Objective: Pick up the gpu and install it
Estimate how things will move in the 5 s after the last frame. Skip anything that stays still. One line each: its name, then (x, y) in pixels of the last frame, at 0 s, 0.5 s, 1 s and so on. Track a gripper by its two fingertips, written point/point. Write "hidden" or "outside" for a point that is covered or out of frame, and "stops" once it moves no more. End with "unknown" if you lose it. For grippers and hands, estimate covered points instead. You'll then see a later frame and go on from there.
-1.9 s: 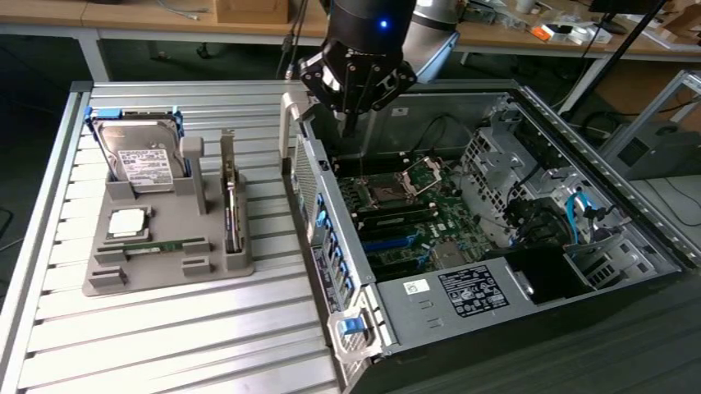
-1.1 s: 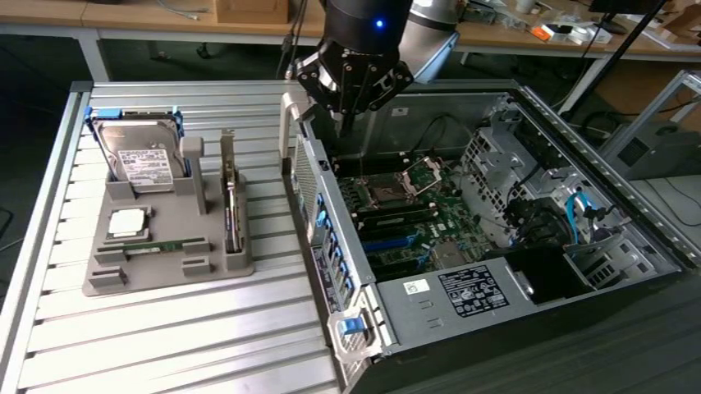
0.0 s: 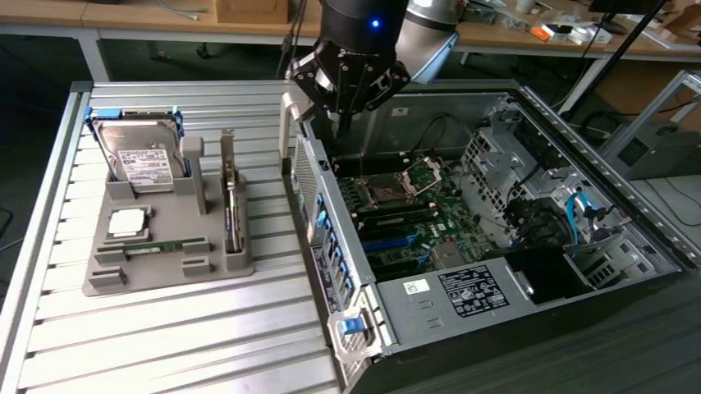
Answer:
black two-finger gripper: (338, 137)/(345, 137) (337, 137)/(344, 137) (336, 137)/(342, 137) (334, 137)/(340, 137) (332, 137)/(339, 137) (330, 137)/(337, 137) (329, 137)/(336, 137) (328, 138)/(334, 138) (326, 138)/(332, 138) stops

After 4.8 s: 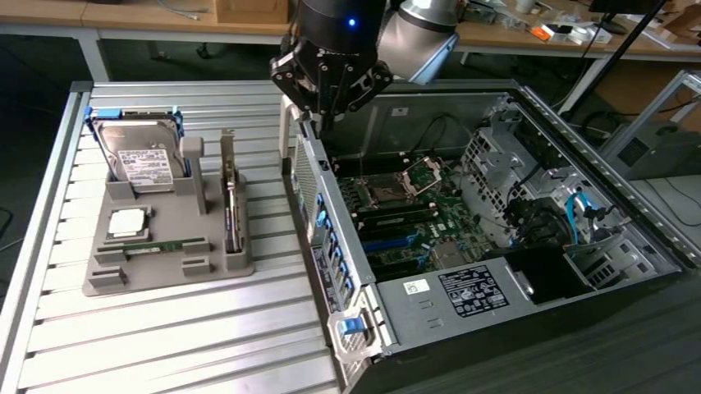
black two-finger gripper: (322, 138)/(329, 138) (319, 138)/(326, 138) (317, 138)/(323, 138) (315, 138)/(321, 138) (313, 138)/(319, 138) (310, 138)/(317, 138) (308, 139)/(315, 139) (305, 139)/(311, 139) (302, 139)/(309, 139) stops

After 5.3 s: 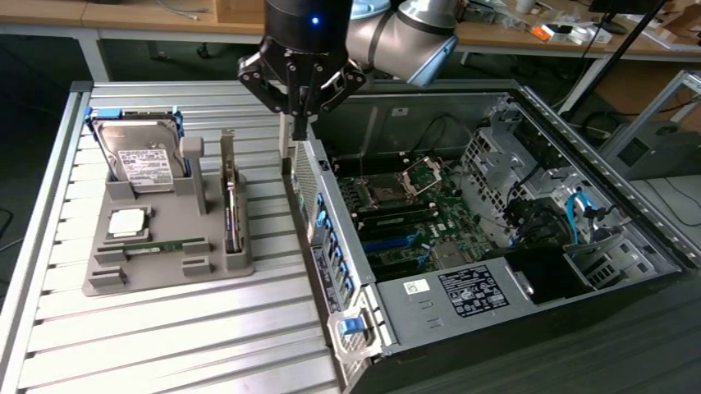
black two-finger gripper: (296, 139)/(302, 139) (294, 139)/(301, 139) (292, 139)/(299, 139) (291, 140)/(297, 140) (288, 140)/(295, 140) (286, 140)/(293, 140) (285, 140)/(292, 140) (283, 140)/(290, 140) (282, 140)/(288, 140) stops

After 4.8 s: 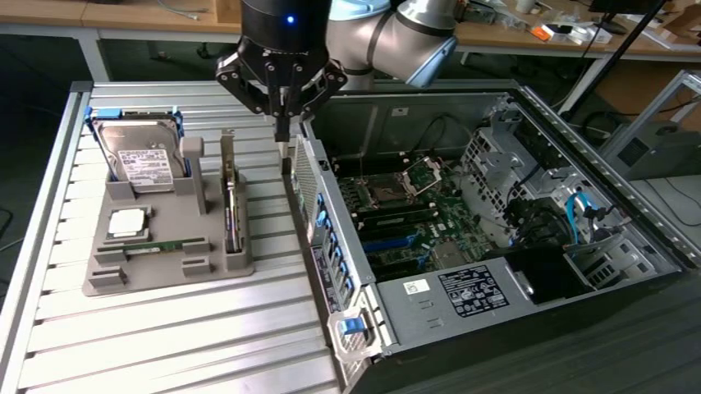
black two-finger gripper: (278, 140)/(285, 140) (276, 140)/(283, 140) (274, 141)/(281, 141) (272, 141)/(279, 141) (271, 141)/(277, 141) (269, 141)/(276, 141) (267, 141)/(274, 141) (265, 141)/(271, 141) (263, 141)/(269, 141) stops

